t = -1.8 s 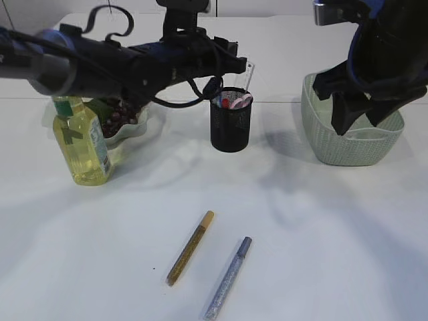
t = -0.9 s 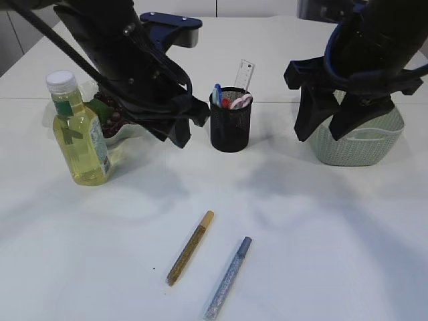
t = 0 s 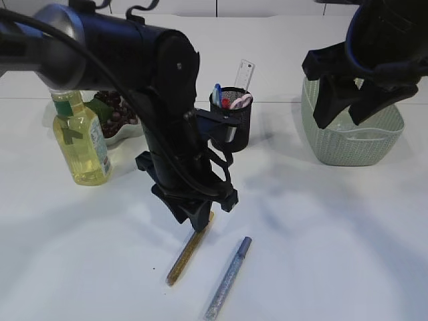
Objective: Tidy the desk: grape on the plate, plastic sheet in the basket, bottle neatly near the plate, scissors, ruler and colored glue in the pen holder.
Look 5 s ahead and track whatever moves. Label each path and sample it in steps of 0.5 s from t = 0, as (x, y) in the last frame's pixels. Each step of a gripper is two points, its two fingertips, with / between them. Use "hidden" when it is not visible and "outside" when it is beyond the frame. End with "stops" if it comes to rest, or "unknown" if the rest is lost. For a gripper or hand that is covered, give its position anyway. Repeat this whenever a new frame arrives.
robot's left gripper: (186, 218)/(200, 226) (191, 236)/(205, 243) (193, 232)/(206, 238) (191, 231)/(205, 238) (189, 239)/(203, 246) (188, 237)/(202, 244) (189, 242)/(203, 249) (190, 242)/(203, 249) (194, 243)/(200, 246) (193, 242)/(197, 244) (190, 244)/(194, 246)
robot's right gripper: (319, 121)/(351, 119) (328, 120)/(359, 116) stops

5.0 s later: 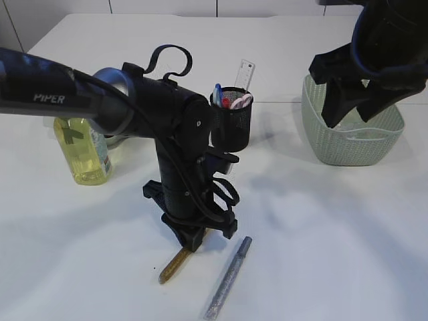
gold glitter glue pen: (187, 251) (185, 246) (185, 235) (212, 161) (230, 84) (234, 33) (229, 32) (229, 43) (229, 48) (231, 82) (233, 118)
robot's left gripper: (190, 244)/(194, 246) (190, 237)/(194, 240) (187, 229)/(192, 231) (215, 162)/(220, 163) (228, 76)/(233, 77) (246, 14)/(251, 15) (230, 26)/(235, 26) (231, 43)/(236, 43) (231, 48)/(237, 49) (230, 49)/(238, 49) (227, 54)/(236, 55)

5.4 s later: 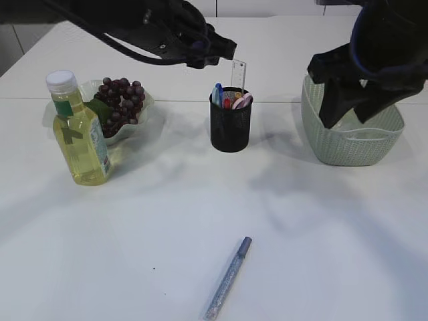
robot's left gripper: (207, 57)/(219, 59) (210, 115)/(224, 119) (216, 156)/(229, 161) (217, 221)/(231, 229) (219, 269)/(235, 277) (225, 266)/(241, 275) (224, 271)/(239, 279) (225, 272)/(240, 281) (224, 276)/(239, 285) (224, 276)/(239, 285) (227, 278)/(235, 283)
robot's right gripper: (326, 121)/(357, 116) (305, 120)/(335, 120) (363, 85)/(395, 87) (427, 76)/outside (414, 79)/outside stops

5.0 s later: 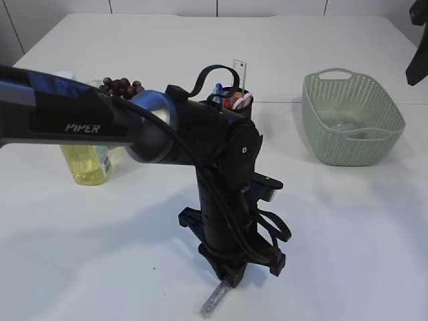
silver glitter glue pen: (229, 281) (225, 284) (214, 289) (208, 279) (210, 264) (223, 239) (238, 211) (247, 175) (243, 113) (239, 51) (235, 15)
robot's left gripper: (227, 278)/(236, 283) (230, 279)/(234, 282) (213, 287)/(217, 290) (211, 276)/(216, 279) (208, 262)/(212, 265) (224, 242)/(228, 245) (242, 219)/(246, 221) (247, 185)/(251, 186) (253, 124)/(257, 125) (237, 39)/(241, 40) (242, 19)/(246, 19)

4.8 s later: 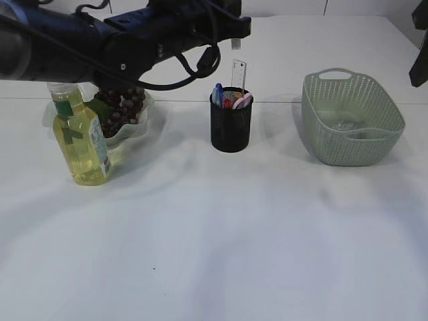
silver glitter glue pen: (236, 9) (232, 28) (228, 47) (228, 56) (228, 65) (230, 93) (231, 116) stops
robot's left gripper: (237, 8)/(241, 8) (244, 38)/(248, 39) (231, 47)/(235, 47) (229, 60)/(233, 60) (228, 59)/(233, 60) (225, 61)/(235, 63) (199, 33)/(214, 35) (145, 20)/(170, 23) (132, 8)/(157, 15) outside outside
robot's right gripper: (415, 80)/outside (420, 81)/outside (422, 81)/outside (423, 81)/outside (423, 81)/outside (423, 81)/outside (419, 81)/outside (420, 57)/outside outside outside outside

